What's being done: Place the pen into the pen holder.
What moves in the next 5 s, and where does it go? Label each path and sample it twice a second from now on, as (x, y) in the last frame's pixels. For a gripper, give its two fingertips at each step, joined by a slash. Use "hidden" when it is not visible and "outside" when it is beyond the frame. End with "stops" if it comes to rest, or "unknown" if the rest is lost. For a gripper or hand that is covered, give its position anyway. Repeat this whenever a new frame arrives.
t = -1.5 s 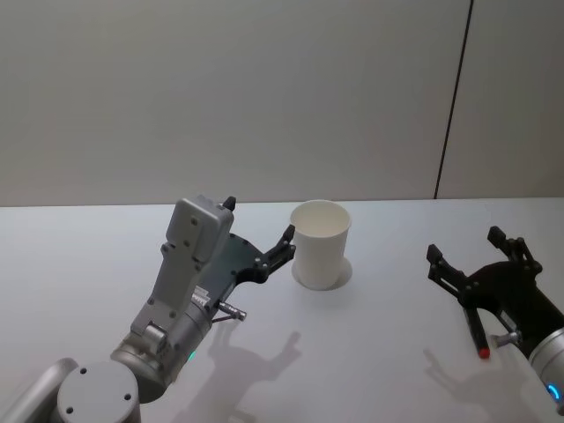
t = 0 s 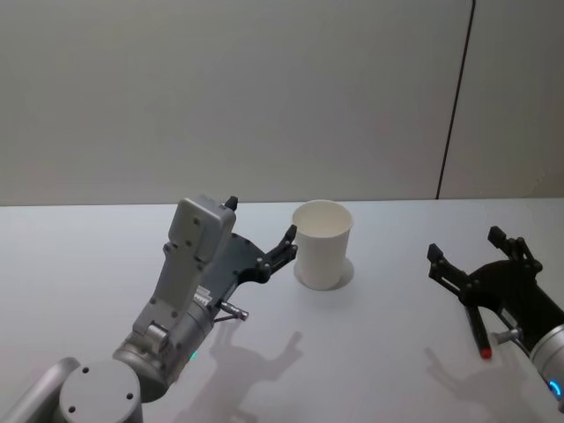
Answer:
robot's right gripper: (431, 251)/(489, 233) (439, 250)/(495, 233) (447, 255)/(502, 242) (453, 255)/(508, 246) (457, 252)/(511, 246) (461, 260)/(515, 257) (462, 269)/(514, 269) (452, 273)/(504, 272) (447, 275)/(497, 272) (443, 282)/(493, 276) (439, 282)/(488, 276)

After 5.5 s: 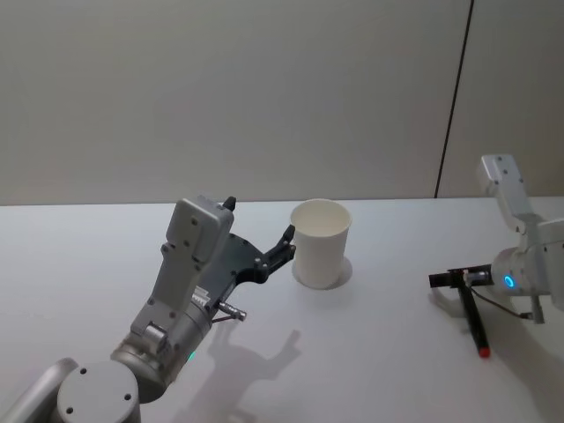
black marker with red ends: (471, 314) (473, 313) (476, 313) (479, 309) (484, 298) (486, 272) (483, 243) (475, 214) (460, 189) (446, 163) (412, 153)
robot's right gripper: (437, 282)/(485, 275) (435, 285)/(479, 277) (447, 285)/(469, 281) (457, 285)/(465, 283) (460, 271)/(469, 269) (464, 238)/(473, 236) (463, 205)/(472, 203) (457, 175)/(466, 172) (447, 146)/(457, 142) (428, 121)/(439, 117) (398, 113)/(409, 109)

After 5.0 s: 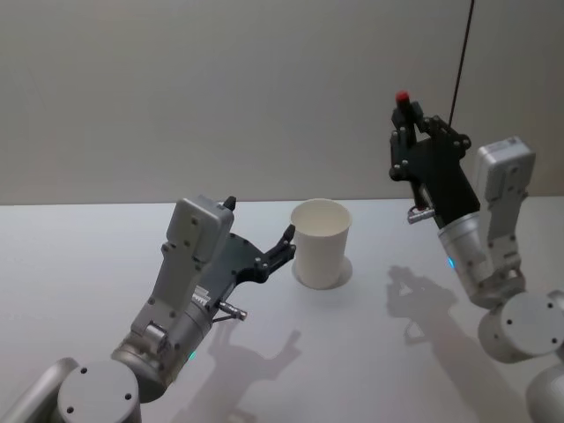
black marker with red ends: (412, 153) (384, 158) (361, 161) (347, 163) (333, 166) (325, 189) (316, 212) (309, 231) stops
robot's right gripper: (398, 113)/(409, 109) (370, 119)/(381, 115) (349, 124)/(359, 120) (337, 125)/(346, 122) (324, 129)/(334, 126) (319, 137)/(328, 134) (308, 144)/(332, 136) (296, 151)/(343, 134) (300, 149)/(351, 131) (318, 150)/(370, 133) (345, 154)/(398, 137)

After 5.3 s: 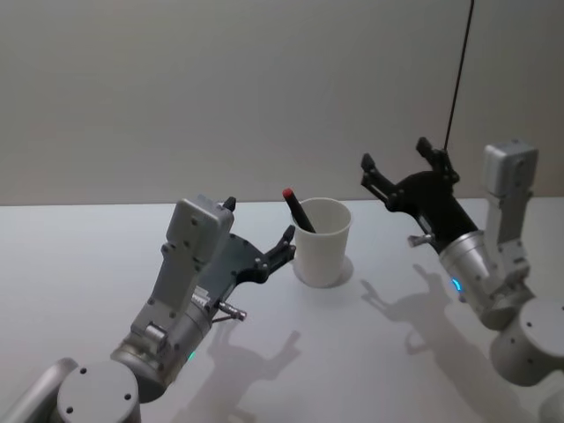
robot's left gripper: (232, 203)/(288, 231) (232, 203)/(288, 231) (232, 203)/(288, 231) (232, 203)/(288, 231) (232, 203)/(288, 231) (229, 203)/(285, 231) (212, 205)/(268, 232) (200, 222)/(254, 251) (192, 236)/(242, 270) (172, 255)/(221, 287) (154, 268)/(207, 294)
robot's right gripper: (367, 160)/(421, 143) (405, 177)/(460, 161) (438, 202)/(494, 187) (466, 222)/(524, 208) (483, 235)/(543, 221) (489, 240)/(549, 225) stops

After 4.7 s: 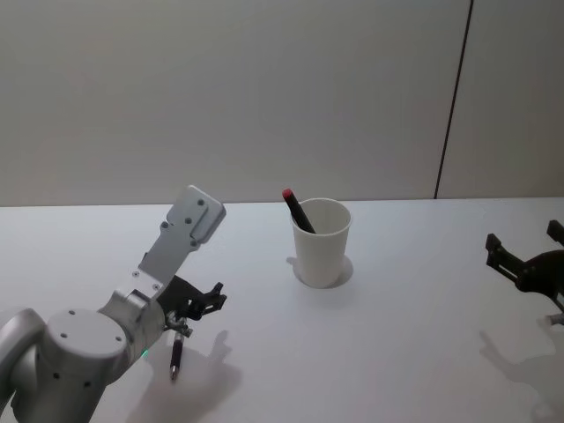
robot's left gripper: (163, 259)/(214, 290) (152, 274)/(206, 297) (147, 290)/(204, 306) (142, 310)/(199, 321) (141, 322)/(197, 332) (138, 334)/(195, 343) (137, 340)/(194, 348) (143, 343)/(192, 349) (156, 350)/(183, 353) (159, 355)/(180, 357) (153, 351)/(170, 353)

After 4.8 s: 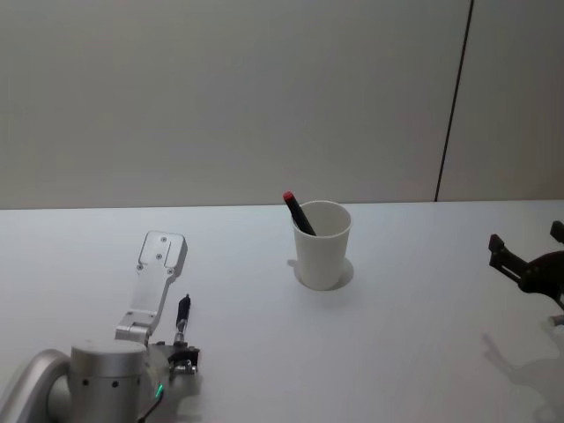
black and silver pen: (180, 338) (163, 330) (152, 314) (158, 284) (180, 244) (217, 212) (256, 183) (302, 193) (345, 213) (379, 235) (399, 252)
robot's left gripper: (158, 354)/(176, 356) (147, 346)/(158, 347) (140, 329)/(149, 330) (144, 301)/(153, 302) (166, 259)/(175, 261) (198, 222)/(205, 225) (237, 202)/(245, 206) (278, 208)/(285, 213) (321, 227)/(327, 233) (356, 247)/(361, 255) (376, 263)/(381, 271)

